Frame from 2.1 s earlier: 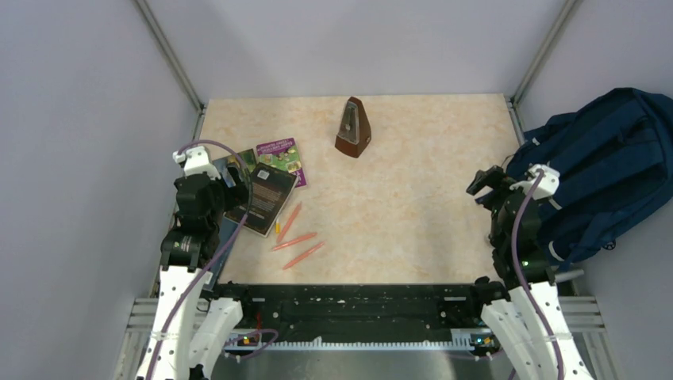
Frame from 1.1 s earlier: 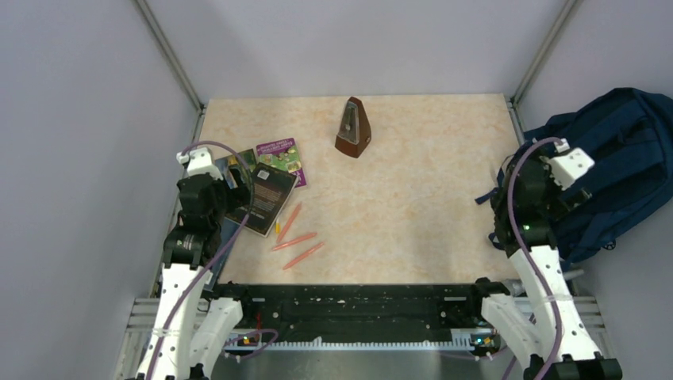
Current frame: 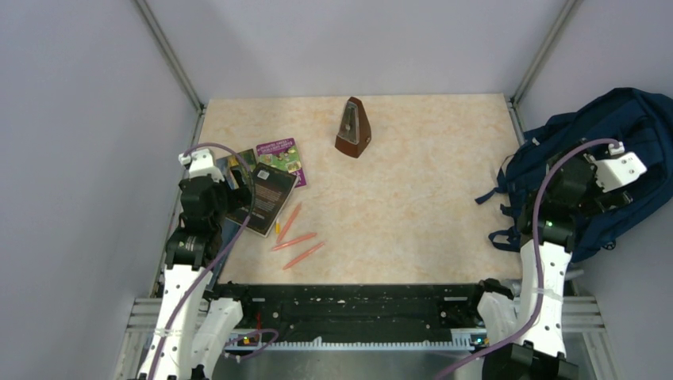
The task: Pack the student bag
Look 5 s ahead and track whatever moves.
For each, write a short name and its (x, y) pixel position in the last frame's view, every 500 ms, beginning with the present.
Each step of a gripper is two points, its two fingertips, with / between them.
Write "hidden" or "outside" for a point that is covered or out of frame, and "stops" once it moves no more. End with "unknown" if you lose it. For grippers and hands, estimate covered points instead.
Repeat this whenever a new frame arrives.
navy blue backpack: (591, 174) (591, 173) (571, 165) (527, 152) (485, 145) (452, 164) (430, 178) (411, 189) (397, 195) (393, 194) (387, 191)
robot's left gripper: (215, 191)/(247, 182) (219, 191)/(251, 183) (219, 191)/(251, 183) (224, 189)/(256, 183) (251, 182)/(278, 181) (304, 155)/(326, 159) (332, 162)/(350, 164) (326, 168)/(346, 166) (326, 176)/(345, 172) (338, 175)/(338, 175) (324, 173)/(325, 173)
robot's right gripper: (581, 157)/(606, 190) (569, 159)/(592, 187) (562, 157)/(563, 157) (497, 136)/(497, 136) (422, 146)/(422, 146) (381, 175)/(381, 175) (355, 205)/(355, 205) (338, 224)/(338, 224) (321, 235)/(321, 235) (321, 233)/(325, 230) (330, 221)/(354, 203)

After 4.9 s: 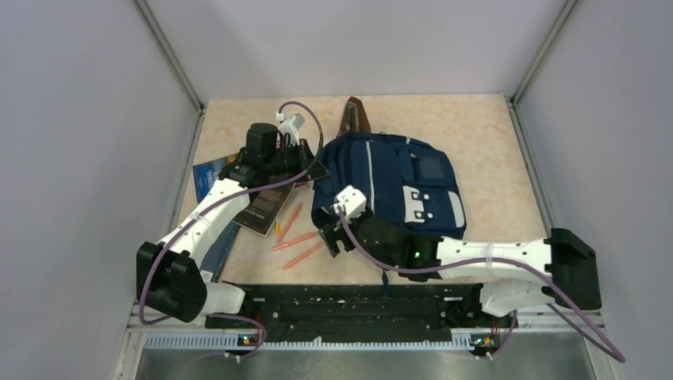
navy blue backpack: (389, 190) (379, 195) (376, 195) (375, 195) (381, 190) (406, 173) (418, 196) (412, 202) (404, 199) stops
robot's left gripper: (327, 172)/(328, 172) (318, 174)/(319, 174) (316, 174)/(317, 174) (315, 174)/(316, 174) (313, 172)/(314, 172) (347, 160)/(348, 160) (371, 183)/(372, 183) (345, 200)/(346, 200) (317, 184)/(341, 190) (358, 230)/(374, 249) (372, 233)/(383, 254)
robot's right gripper: (322, 229)/(343, 210) (389, 177)/(418, 175) (444, 200)/(468, 212) (433, 203)/(454, 215) (436, 208)/(436, 208) (476, 180)/(477, 180) (503, 185)/(503, 185) (479, 196)/(479, 196) (457, 187)/(484, 200) (456, 195)/(482, 209) (451, 203)/(477, 217)

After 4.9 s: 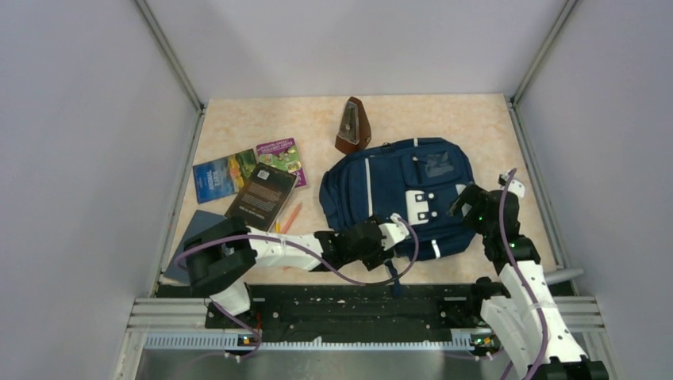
navy blue backpack: (400, 198) (400, 196) (398, 188) (398, 181) (398, 180) (399, 180) (401, 181) (404, 182) (405, 182) stops
robot's left gripper: (372, 233)/(383, 254) (380, 237)/(380, 237) (382, 213)/(382, 213) (375, 203)/(375, 203) (374, 200)/(374, 200) (374, 201)/(374, 201) (376, 205)/(376, 205) (398, 210)/(412, 224) (396, 247)/(411, 256) (396, 237)/(413, 243) (398, 230)/(414, 235)
robot's right gripper: (452, 203)/(478, 217) (447, 204)/(473, 218) (446, 194)/(471, 207) (453, 194)/(478, 210) (451, 200)/(473, 218) (446, 203)/(463, 223) (452, 202)/(452, 202) (455, 205)/(455, 205) (456, 204)/(456, 204) stops

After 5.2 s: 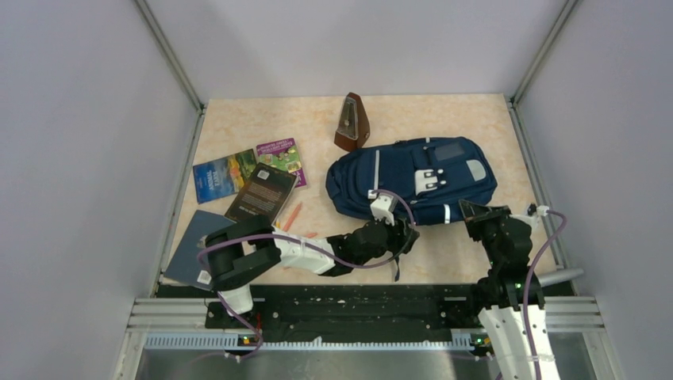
robot's left gripper: (402, 227)/(418, 232) (409, 224)/(413, 226) (404, 228)/(407, 230) (401, 234)/(404, 236) (405, 229)/(416, 236) (405, 227)/(410, 229) (404, 226)/(411, 229) (399, 221)/(407, 223) (403, 222)/(404, 223) (401, 226)/(402, 227) (393, 227)/(394, 227)

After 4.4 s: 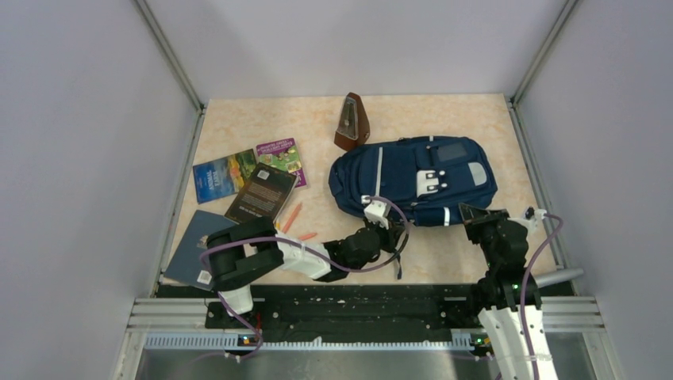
robot's left gripper: (401, 225)/(402, 226) (394, 227)/(395, 227) (386, 226)/(386, 226) (375, 226)/(376, 226) (368, 224)/(369, 224) (366, 228)/(367, 228) (366, 229)/(367, 229) (363, 230)/(364, 230) (362, 230)/(363, 230) stops
robot's right gripper: (462, 205)/(462, 205) (462, 206)/(462, 206) (462, 207)/(462, 207) (462, 208)/(462, 208) (463, 210)/(463, 211) (460, 206)/(471, 221) (457, 199)/(478, 215) (465, 180)/(491, 193) (398, 207)/(421, 202) (382, 226)/(397, 217) (378, 225)/(385, 221)

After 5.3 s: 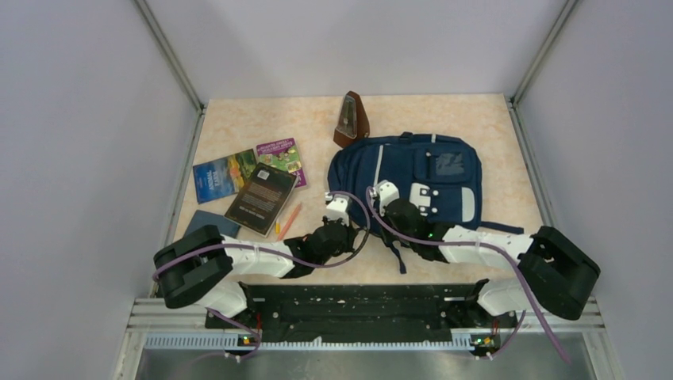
navy blue backpack: (406, 188) (407, 190) (409, 192) (412, 195) (413, 197) (413, 199) (413, 200) (413, 200) (413, 200) (415, 203) (423, 206)
robot's left gripper: (355, 230)/(355, 230) (344, 220)/(345, 220) (336, 208)/(336, 208) (331, 194)/(331, 194) (327, 181)/(328, 181) (335, 186)/(335, 186) stops
robot's right gripper: (379, 223)/(379, 223) (383, 222)/(383, 222) (389, 224)/(389, 224) (394, 227)/(394, 227) (394, 231)/(394, 231) (384, 226)/(398, 218) (362, 217)/(373, 212) (345, 209)/(355, 206) (342, 198)/(350, 197) (348, 199)/(348, 199) (361, 211)/(361, 211)

